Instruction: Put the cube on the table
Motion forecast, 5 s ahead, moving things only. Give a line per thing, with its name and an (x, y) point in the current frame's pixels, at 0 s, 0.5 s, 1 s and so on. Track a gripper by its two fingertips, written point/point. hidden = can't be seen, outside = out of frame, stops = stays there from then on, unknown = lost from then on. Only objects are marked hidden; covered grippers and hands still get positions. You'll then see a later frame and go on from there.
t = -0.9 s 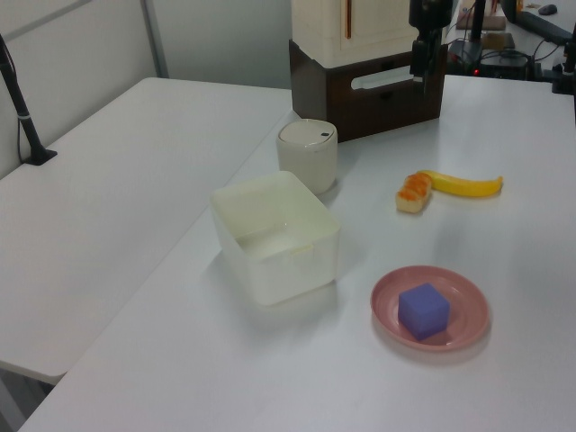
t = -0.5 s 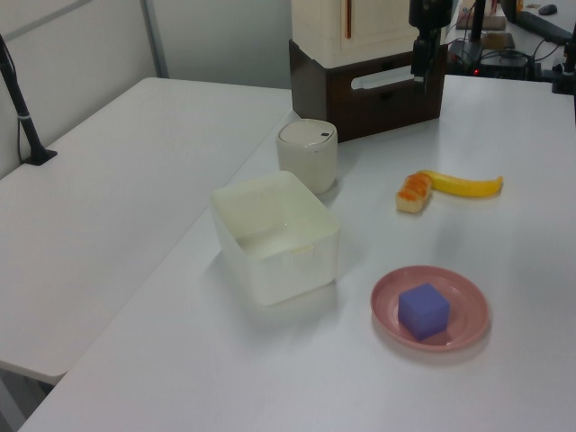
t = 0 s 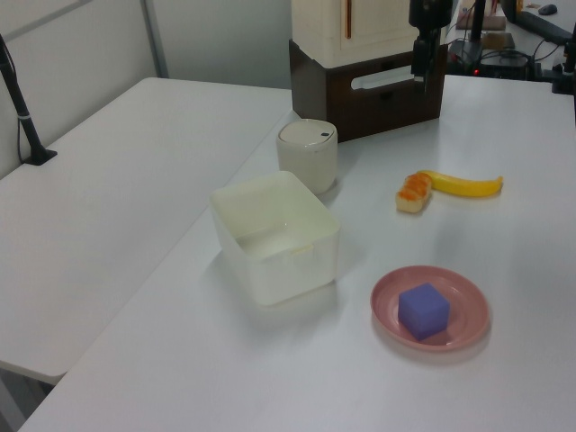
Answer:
purple cube: (424, 311) (424, 311) (424, 311) (424, 311) (424, 311) (424, 311) (424, 311) (424, 311) (422, 311) (417, 296) (404, 255)
gripper: (429, 73)/(420, 92) (428, 71)/(419, 89) (428, 71)/(419, 89) (428, 71)/(419, 90) (416, 91)/(412, 112) (412, 139)/(419, 164) (423, 218)/(442, 248) (425, 266)/(450, 299) (420, 286)/(445, 320) (421, 296)/(436, 316) (408, 241)/(419, 259)

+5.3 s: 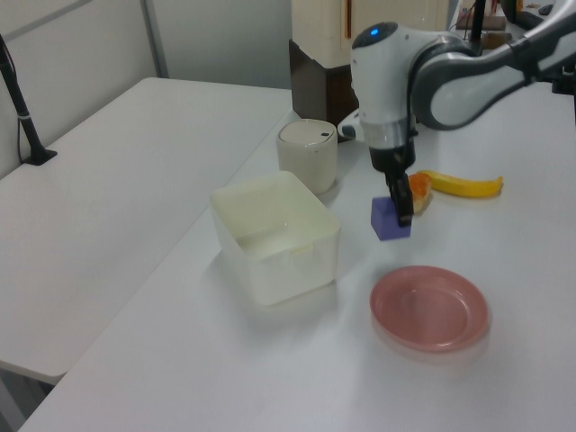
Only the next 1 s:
purple cube: (392, 218) (359, 205) (338, 208)
gripper: (400, 211)/(406, 227) (390, 161)/(388, 182) (391, 118)/(385, 139)

